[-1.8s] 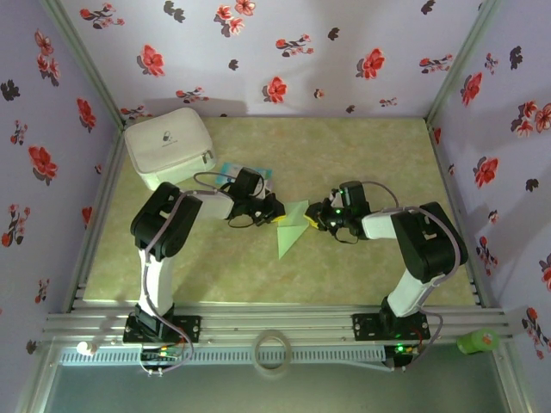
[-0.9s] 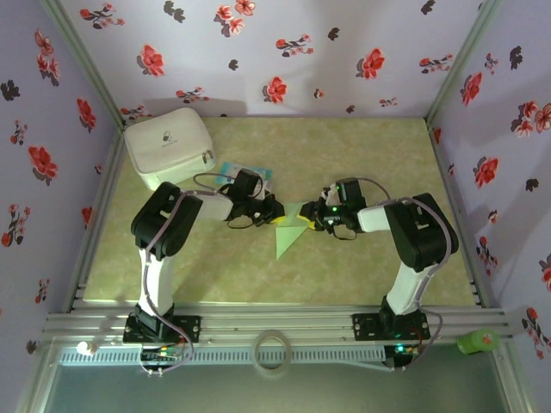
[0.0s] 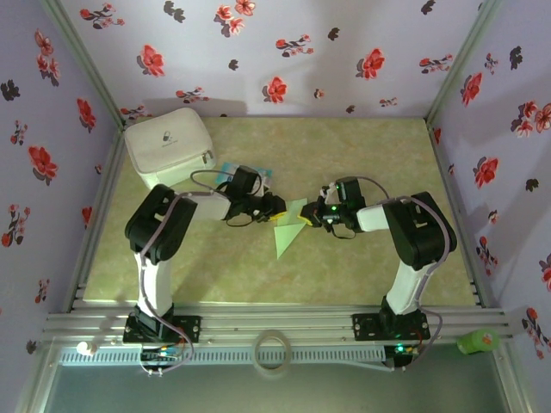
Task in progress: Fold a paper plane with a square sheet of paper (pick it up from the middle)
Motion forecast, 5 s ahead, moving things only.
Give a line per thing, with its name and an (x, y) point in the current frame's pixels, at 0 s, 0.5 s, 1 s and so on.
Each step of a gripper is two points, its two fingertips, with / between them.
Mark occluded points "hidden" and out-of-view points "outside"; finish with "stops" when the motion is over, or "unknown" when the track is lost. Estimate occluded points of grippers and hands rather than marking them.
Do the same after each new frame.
robot's left gripper: (283, 213)/(287, 210) (280, 212)/(286, 211) (285, 232)/(295, 237) (280, 232)/(291, 238) (279, 230)/(292, 238) (280, 231)/(290, 238) (281, 231)/(288, 236) stops

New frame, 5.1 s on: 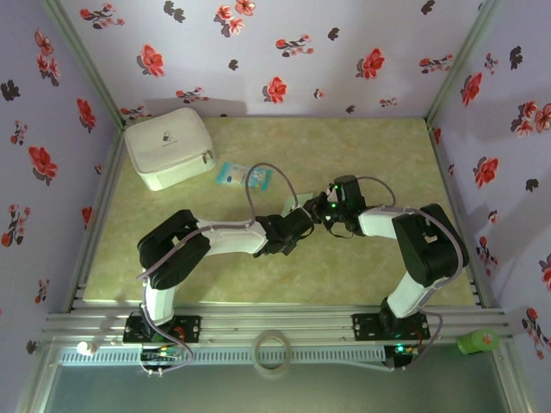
robot's right gripper: (302, 210)/(302, 210) (302, 210)/(303, 211) (317, 207)/(325, 215) (322, 211)/(330, 219) (317, 211)/(324, 219) (309, 211)/(314, 218) (308, 213)/(309, 215) stops

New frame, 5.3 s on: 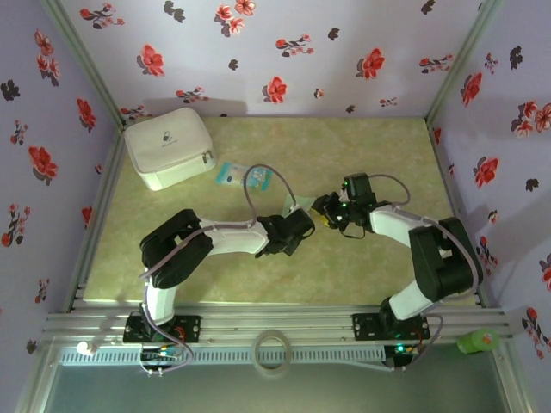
light green paper: (294, 213) (291, 213) (292, 215) (285, 216) stops
robot's right gripper: (313, 209)/(319, 216) (329, 218)/(336, 227) (332, 222)/(339, 230) (330, 225)/(337, 233) (326, 223)/(332, 230) (319, 215)/(324, 220) (304, 215)/(309, 219) (301, 214)/(304, 216) (294, 214)/(295, 215) (285, 213)/(286, 214) (285, 217)/(285, 217)

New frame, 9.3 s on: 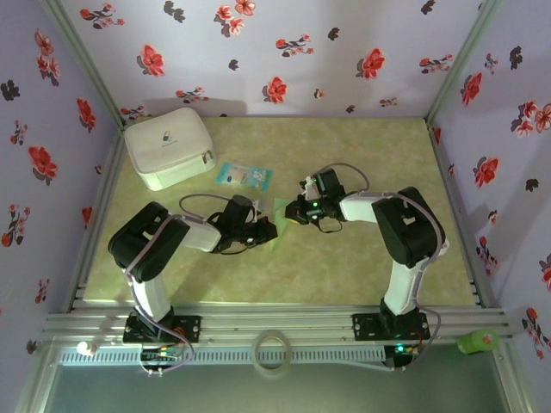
robot's left gripper: (278, 234)/(278, 234) (278, 234)/(278, 234) (276, 238)/(277, 237) (274, 242)/(277, 241) (272, 245)/(274, 244) (270, 249)/(272, 248) (269, 250)/(270, 250) (263, 254)/(267, 252) (282, 224)/(282, 224) (282, 235)/(282, 235) (274, 246)/(274, 246)

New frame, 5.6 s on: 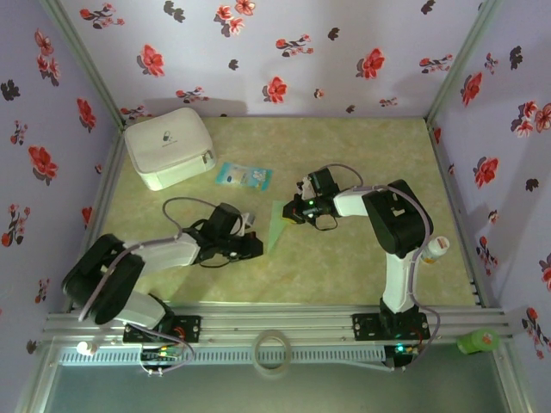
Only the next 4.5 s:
robot's left gripper: (264, 252)/(264, 252) (283, 224)/(283, 224) (284, 225)/(284, 225) (279, 229)/(279, 229) (276, 232)/(277, 232) (276, 232)/(277, 232) (277, 232)/(277, 232) (277, 232)/(278, 232) (277, 233)/(277, 233) (287, 222)/(287, 222)
robot's right gripper: (282, 218)/(282, 218) (282, 218)/(282, 218) (282, 218)/(282, 218) (282, 217)/(283, 217) (285, 208)/(285, 208) (282, 218)/(282, 218) (295, 203)/(295, 203) (298, 193)/(298, 193) (288, 213)/(288, 213) (288, 213)/(288, 213)

